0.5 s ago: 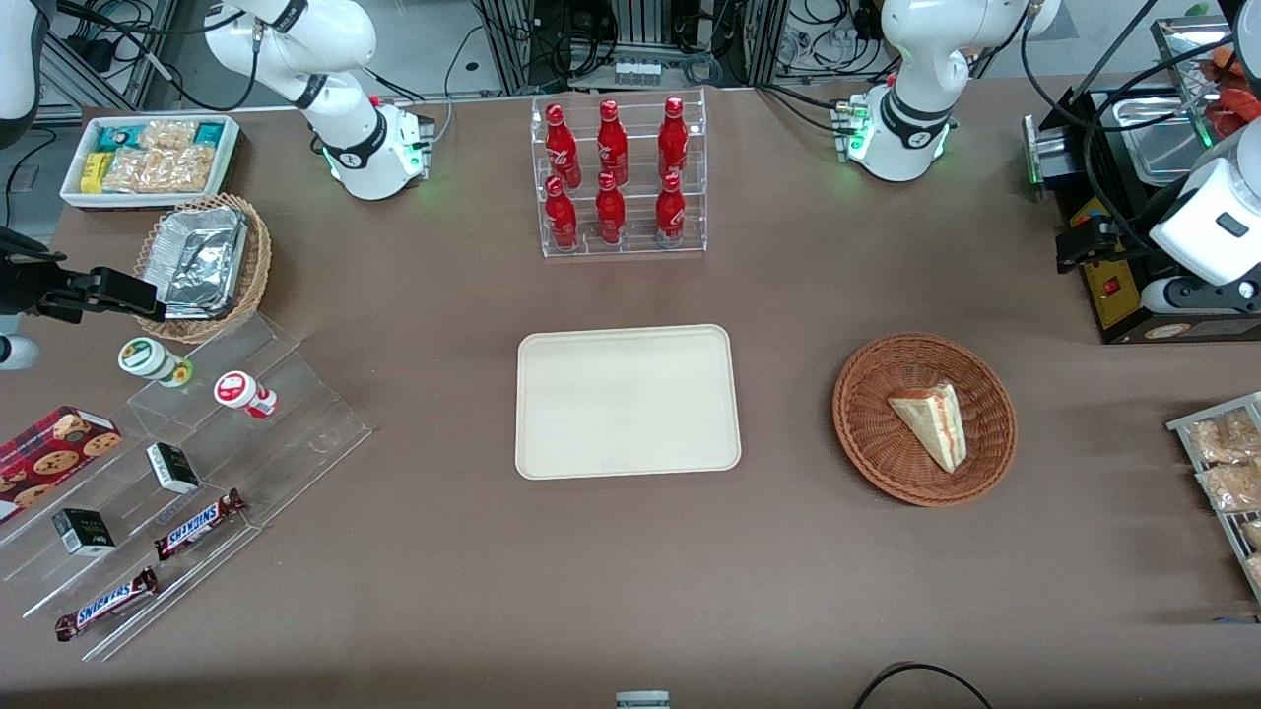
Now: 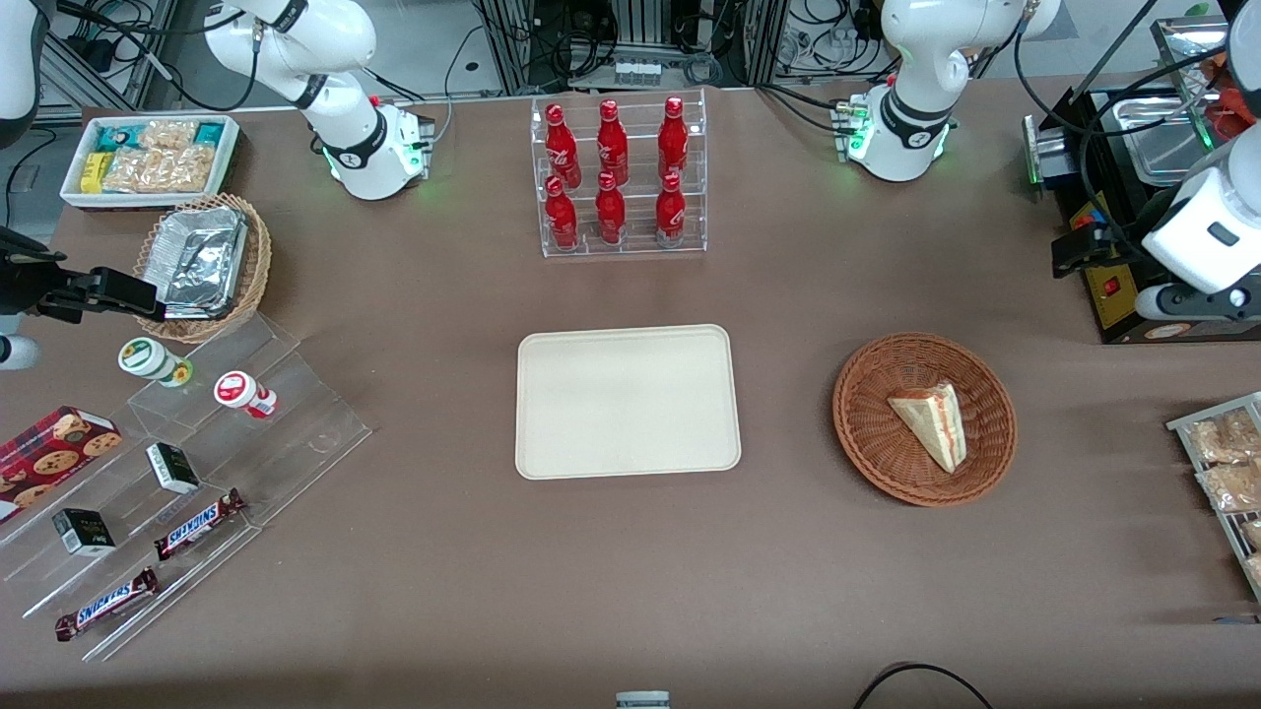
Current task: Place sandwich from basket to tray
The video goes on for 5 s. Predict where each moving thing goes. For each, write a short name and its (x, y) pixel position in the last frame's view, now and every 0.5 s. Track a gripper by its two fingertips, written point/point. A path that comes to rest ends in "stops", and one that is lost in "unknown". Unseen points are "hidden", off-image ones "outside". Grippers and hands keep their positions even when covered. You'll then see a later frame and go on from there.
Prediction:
triangular sandwich: (932, 421) (932, 421) (932, 421) (932, 421) (932, 421) (932, 421) (932, 421) (932, 421) (932, 421) (926, 415) (872, 412)
gripper: (1059, 271)/(1141, 270) (1032, 309)/(1108, 309) (996, 356)/(1063, 357) (977, 383)/(1041, 384) (968, 406)/(1028, 393) (941, 416)/(992, 391) (920, 418)/(968, 394) (915, 414)/(959, 388) (926, 408)/(943, 397) (930, 396)/(939, 391) (873, 386)/(881, 382)

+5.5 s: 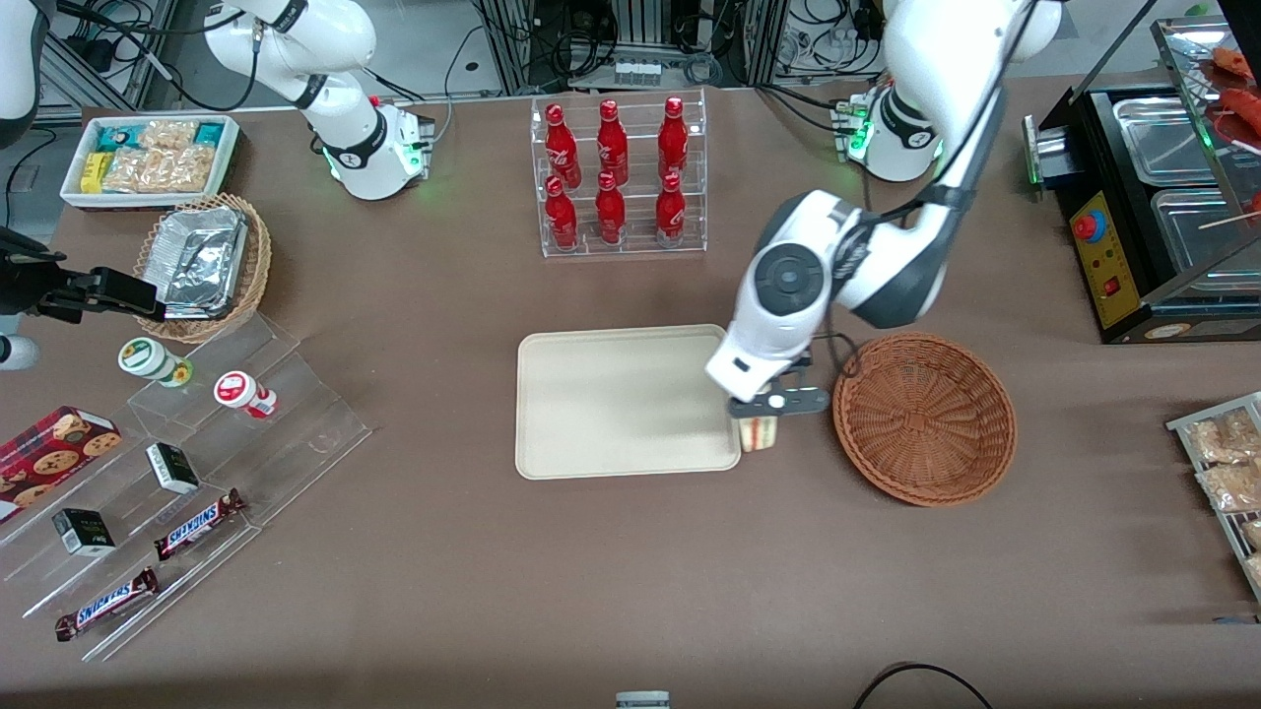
triangular sandwich: (757, 414) (675, 408) (631, 406) stops
gripper: (753, 377)/(761, 377) (669, 377)/(677, 377) (627, 378)/(635, 377) (621, 380)/(630, 379) (609, 379)/(635, 375) (590, 377)/(644, 370) (623, 372)/(683, 367) (733, 383)/(800, 378) (839, 378)/(908, 378) (924, 354)/(997, 355) (983, 297)/(1061, 299)

